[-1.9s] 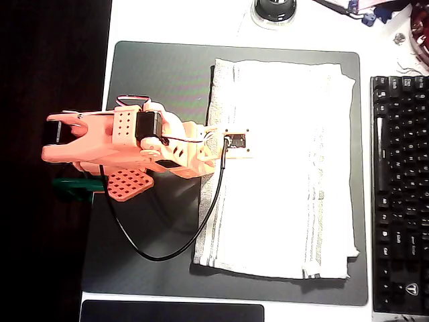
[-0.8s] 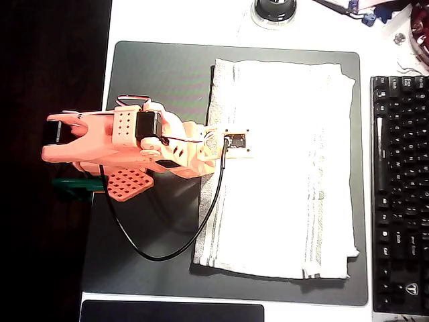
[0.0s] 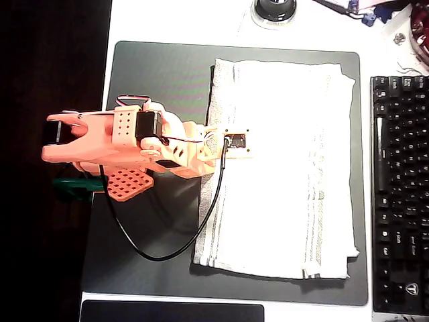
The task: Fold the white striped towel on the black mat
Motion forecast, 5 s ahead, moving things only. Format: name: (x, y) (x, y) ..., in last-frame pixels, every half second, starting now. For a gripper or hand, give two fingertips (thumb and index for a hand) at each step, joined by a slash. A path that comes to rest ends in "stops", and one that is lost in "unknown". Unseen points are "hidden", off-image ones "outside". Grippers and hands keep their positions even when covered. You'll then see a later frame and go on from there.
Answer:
orange robot gripper: (201, 160)/(201, 154) (201, 160)/(201, 154) (201, 160)/(201, 154) (201, 160)/(201, 154) (201, 159)/(201, 154) (202, 157)/(202, 152) (202, 158)/(202, 152) (202, 158)/(202, 152) (204, 148)/(204, 142) (242, 88)/(240, 76) (275, 59)/(272, 39)

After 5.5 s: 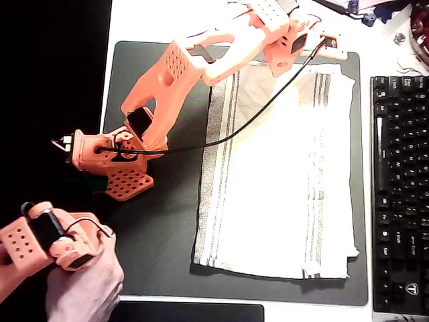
white striped towel: (277, 170) (276, 165) (274, 151) (275, 167) (273, 185) (273, 187) (273, 187) (273, 187) (273, 189) (276, 191) (295, 189)
orange robot gripper: (276, 77)/(282, 56) (275, 73)/(277, 67) (274, 61)/(275, 56) (277, 138)/(278, 132) (266, 208)/(268, 202) (247, 216)/(250, 207) (216, 191)/(223, 174) (193, 197)/(204, 183) (201, 196)/(205, 191) (215, 190)/(219, 185) (266, 178)/(269, 172)
human hand: (67, 250)/(106, 228) (49, 254)/(87, 232) (3, 265)/(28, 244) outside outside outside outside outside outside outside outside

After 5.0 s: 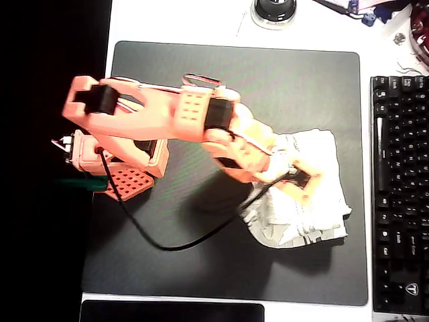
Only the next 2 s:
white striped towel: (295, 189) (310, 186) (312, 186) (311, 184) (314, 182)
orange robot gripper: (266, 178)/(269, 172) (334, 182)/(337, 177) (326, 188)/(332, 178) (312, 172)/(315, 158) (324, 162)/(326, 154)

